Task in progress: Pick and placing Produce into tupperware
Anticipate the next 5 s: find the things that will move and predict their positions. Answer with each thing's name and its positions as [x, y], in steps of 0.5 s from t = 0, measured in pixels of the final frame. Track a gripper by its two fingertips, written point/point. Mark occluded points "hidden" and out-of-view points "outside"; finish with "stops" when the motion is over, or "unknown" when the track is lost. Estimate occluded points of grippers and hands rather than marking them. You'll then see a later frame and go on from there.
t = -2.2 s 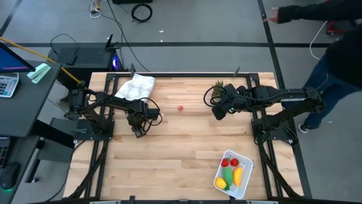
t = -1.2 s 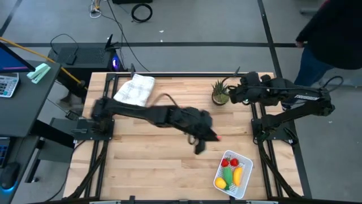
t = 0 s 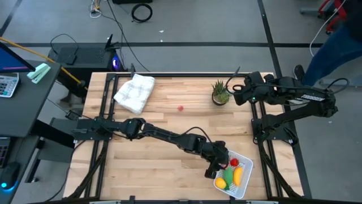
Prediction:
robot's left gripper: [226, 165]/[225, 170] [218, 143]/[217, 152] [190, 110]/[191, 117] [165, 87]/[166, 92] [152, 68]/[154, 73] [150, 61]/[153, 66] stops
robot's right gripper: [241, 86]/[246, 83] [238, 89]/[243, 86] [207, 99]/[210, 95] [181, 106]/[184, 102] [180, 113]/[185, 109] [176, 113]/[182, 108] [176, 108]/[182, 104] [175, 109]/[181, 105] [174, 107]/[180, 103] [174, 108]/[180, 104] [176, 109]/[177, 108]

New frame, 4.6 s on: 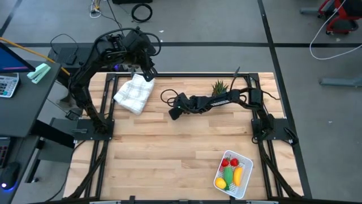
robot's left gripper: [151, 61]/[153, 65] [151, 61]/[153, 64] [151, 61]/[154, 64] [151, 61]/[154, 64] [152, 60]/[154, 64] [140, 58]/[143, 62] [91, 57]/[94, 60] [49, 69]/[50, 71] [56, 87]/[56, 89] [58, 90]/[57, 92] [76, 94]/[76, 95]
robot's right gripper: [174, 108]/[180, 105] [175, 110]/[176, 110] [190, 122]/[191, 122] [224, 160]/[225, 160] [232, 177]/[235, 177] [230, 174]/[237, 173] [238, 151]/[244, 149] [239, 97]/[243, 92] [224, 114]/[226, 108] [220, 98]/[223, 93] [217, 109]/[218, 104]

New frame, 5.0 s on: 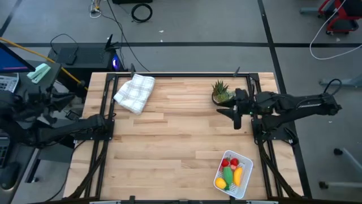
robot's left gripper: [76, 94]/[76, 95] [86, 89]/[86, 90] [112, 94]/[112, 95] [127, 97]/[127, 97] [133, 99]/[133, 100] [136, 101]/[136, 102] stops
robot's right gripper: [217, 109]/[218, 104] [219, 115]/[218, 110] [220, 116]/[219, 111] [223, 119]/[221, 114] [228, 119]/[226, 114] [230, 117]/[228, 112] [227, 118]/[226, 114] stops

